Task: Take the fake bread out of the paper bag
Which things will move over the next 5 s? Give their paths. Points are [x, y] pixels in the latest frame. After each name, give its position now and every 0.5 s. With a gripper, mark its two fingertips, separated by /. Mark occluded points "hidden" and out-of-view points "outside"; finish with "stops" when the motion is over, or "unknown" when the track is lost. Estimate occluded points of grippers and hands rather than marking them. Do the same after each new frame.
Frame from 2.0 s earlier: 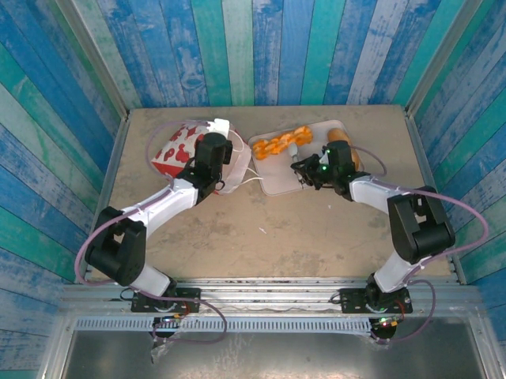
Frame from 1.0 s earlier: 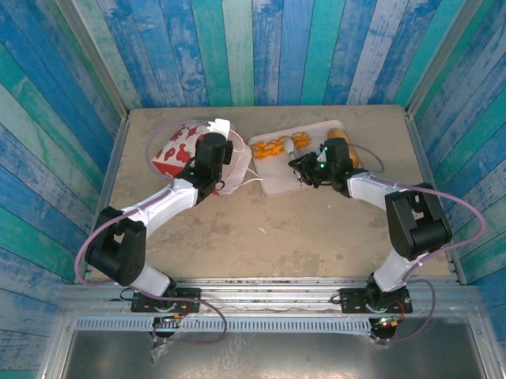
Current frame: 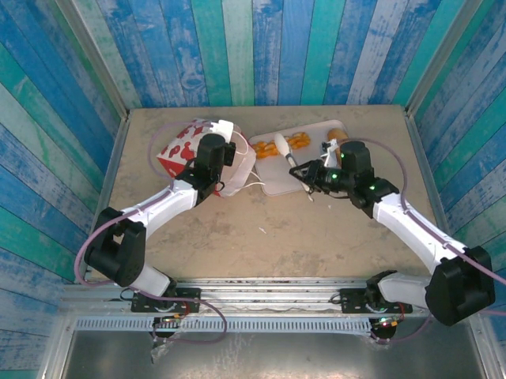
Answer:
square bread roll: hidden hidden hidden hidden hidden hidden hidden hidden [234, 142] [241, 147] [254, 155]
white-tipped metal tongs: [293, 166] [270, 172] [255, 171] [247, 168] [243, 167] [242, 167] [245, 170] [248, 171] [252, 173] [260, 177] [274, 184]
robot's right gripper: [291, 172]/[295, 175] [266, 183]/[272, 186] [252, 176]/[260, 180] [246, 173]/[254, 177] [243, 173]/[251, 177] [241, 172]/[249, 177] [243, 175]/[247, 177] [247, 178]/[251, 181] [250, 177]/[253, 180] [255, 178]/[259, 181] [272, 190]/[276, 192]

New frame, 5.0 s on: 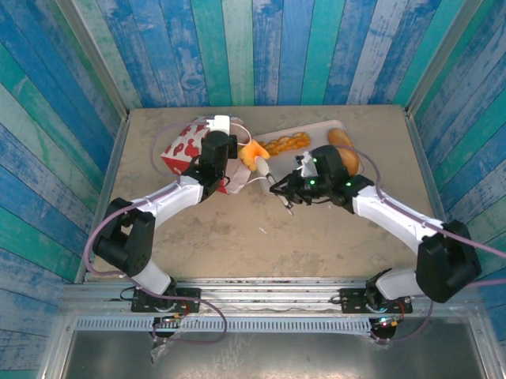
square bread roll: [254, 155] [320, 139] stops
white-tipped metal tongs: [274, 184] [330, 174] [333, 170] [332, 163] [332, 163] [331, 164] [330, 165] [331, 162] [327, 163] [314, 161] [316, 159]
robot's right gripper: [272, 190]/[275, 192] [324, 178]/[327, 183] [329, 172]/[330, 177] [329, 165]/[330, 169] [329, 164]/[330, 169] [327, 166]/[329, 171] [325, 166]/[328, 173] [327, 164]/[330, 174] [325, 170]/[328, 177] [310, 164]/[314, 169] [312, 160]/[316, 165]

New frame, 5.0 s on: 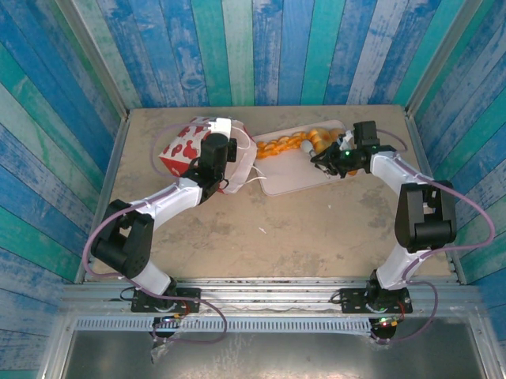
red and white paper bag: [210, 155] [210, 155] [210, 155] [210, 155] [211, 156] [213, 157] stops
white-tipped metal tongs: [316, 159] [321, 156] [316, 153] [311, 149] [295, 160] [266, 185] [246, 181] [236, 176] [233, 177] [230, 175] [230, 181]
robot's left gripper: [223, 133]/[223, 133] [223, 133]/[223, 133] [223, 133]/[223, 133] [223, 134]/[223, 134] [223, 134]/[223, 134] [228, 136]/[228, 136] [230, 139]/[231, 139] [230, 139]/[230, 140] [232, 140]/[232, 140] [231, 140]/[231, 140] [227, 135]/[227, 135]
robot's right gripper: [312, 160]/[316, 165] [317, 158]/[320, 162] [315, 157]/[318, 161] [308, 150]/[311, 155] [298, 164]/[302, 168] [263, 195]/[268, 198] [245, 183]/[252, 187] [236, 181]/[244, 186] [234, 183]/[242, 188] [231, 183]/[240, 187] [229, 187]/[239, 189]

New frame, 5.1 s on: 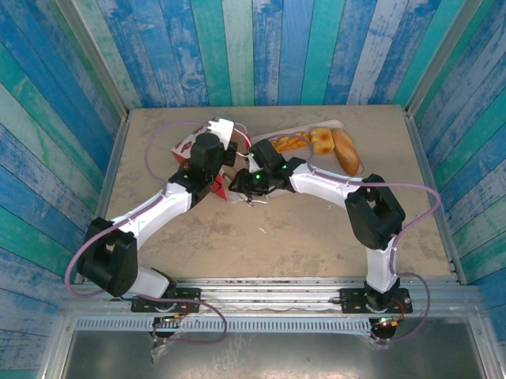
white-tipped metal tongs: [230, 182] [231, 181] [231, 180] [232, 178] [232, 183] [232, 188] [232, 193] [232, 193] [232, 193] [232, 193] [227, 191]
robot's left gripper: [228, 135]/[228, 135] [235, 142]/[235, 142] stops
robot's right gripper: [230, 188]/[240, 190] [226, 184]/[236, 186] [231, 186]/[240, 187] [233, 185]/[239, 185] [238, 185]/[244, 185] [234, 203]/[242, 203] [232, 201]/[242, 200] stops

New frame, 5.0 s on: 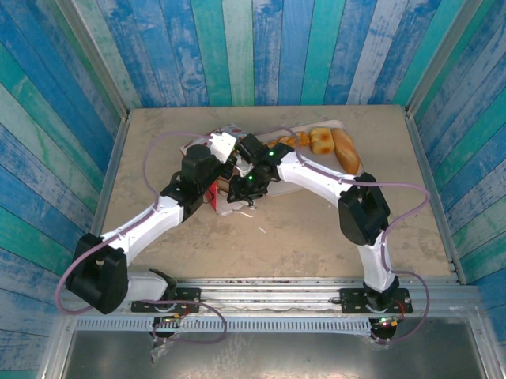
red and white paper bag: [221, 165] [221, 164] [221, 163] [221, 162] [217, 162] [213, 162] [210, 161] [207, 160] stops
croissant: hidden hidden hidden [231, 152] [227, 153] [232, 157] [240, 163] [262, 149] [297, 135] [315, 164] [320, 170]
white-tipped metal tongs: [227, 191] [225, 189] [231, 188] [237, 186] [247, 186] [262, 190] [272, 197] [289, 189] [314, 178] [329, 197] [333, 199]
robot's left gripper: [233, 145]/[233, 145] [232, 145]/[232, 145] [232, 144]/[232, 144] [229, 140]/[229, 140] [220, 137]/[220, 137] [215, 136]/[215, 136] stops
robot's right gripper: [229, 201]/[240, 200] [228, 198]/[235, 198] [231, 198]/[238, 197] [239, 195]/[246, 194] [248, 194]/[255, 194] [262, 197]/[268, 197] [273, 207]/[279, 206] [287, 197]/[292, 197] [316, 183]/[321, 185] [328, 203]/[331, 207] [330, 202]/[334, 207]

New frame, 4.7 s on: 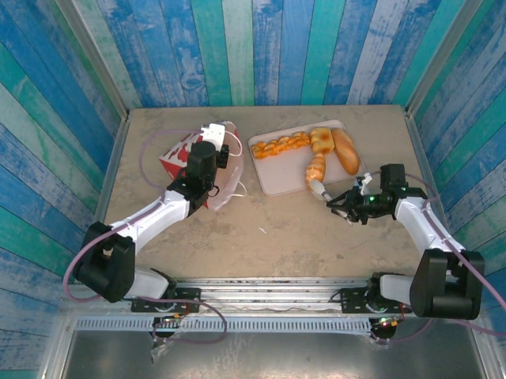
red and white paper bag: [206, 163] [206, 163] [206, 163] [206, 163] [206, 163] [206, 163] [206, 163] [206, 163] [206, 163] [211, 165] [215, 166]
croissant: [315, 171] [322, 168] [327, 166] [327, 165] [328, 166] [329, 166] [329, 166] [329, 165] [328, 164] hidden hidden
white-tipped metal tongs: [330, 201] [335, 197] [338, 194] [340, 193] [344, 191] [349, 191] [347, 195] [345, 195] [338, 191] [294, 186] [268, 183]
robot's left gripper: [215, 136]/[215, 136] [215, 136]/[215, 136] [215, 136]/[215, 136] [215, 136]/[215, 136] [215, 136]/[215, 136] [215, 136]/[215, 136] [216, 136]/[216, 136] [216, 136]/[216, 136] [217, 138]/[217, 138] [224, 141]/[224, 141] [227, 142]/[227, 142]
robot's right gripper: [328, 205]/[332, 210] [332, 201]/[335, 206] [336, 197]/[339, 203] [336, 196]/[340, 204] [341, 195]/[346, 204] [347, 195]/[353, 203] [341, 199]/[345, 203] [342, 198]/[346, 202] [343, 194]/[347, 198] [295, 188]/[299, 189] [267, 195]/[272, 195]

